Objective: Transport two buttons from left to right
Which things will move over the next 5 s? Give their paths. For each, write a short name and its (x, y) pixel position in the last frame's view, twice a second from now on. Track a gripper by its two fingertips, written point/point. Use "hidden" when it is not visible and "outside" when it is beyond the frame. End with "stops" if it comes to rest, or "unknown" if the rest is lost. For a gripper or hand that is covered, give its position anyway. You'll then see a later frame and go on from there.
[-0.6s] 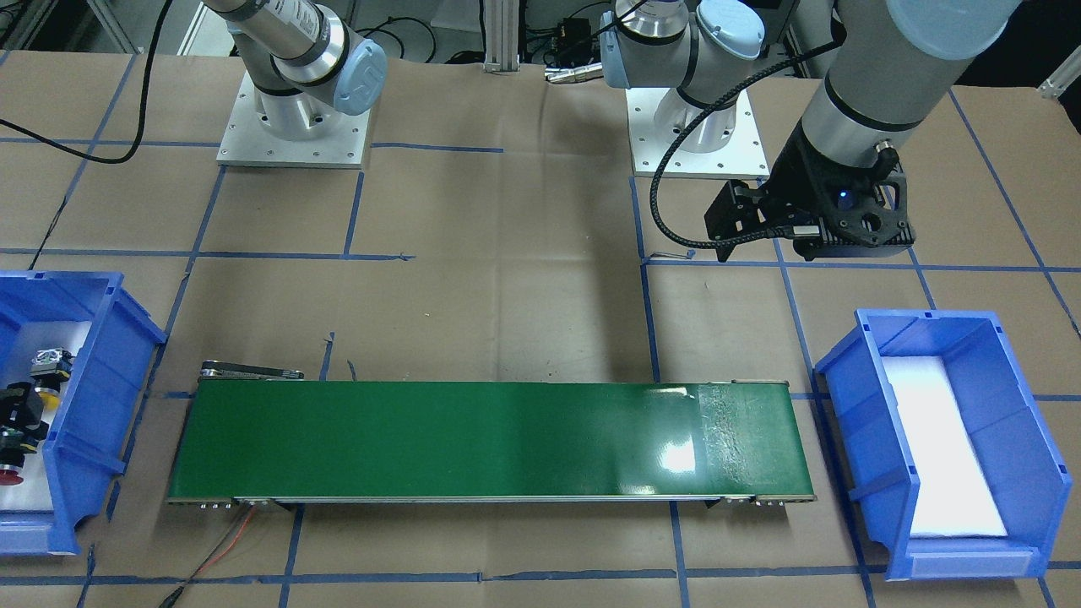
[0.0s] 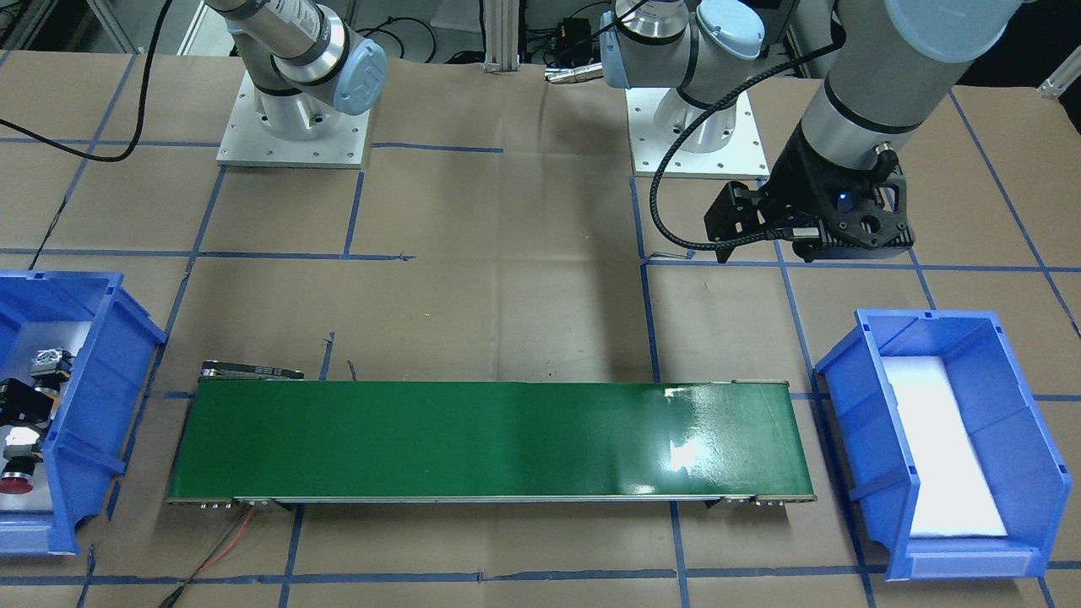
robot's right gripper: (54, 437)/outside (10, 408)/outside (34, 322)/outside (202, 239)/(118, 243) (324, 220)/(240, 227) (328, 227)/(243, 230) stops

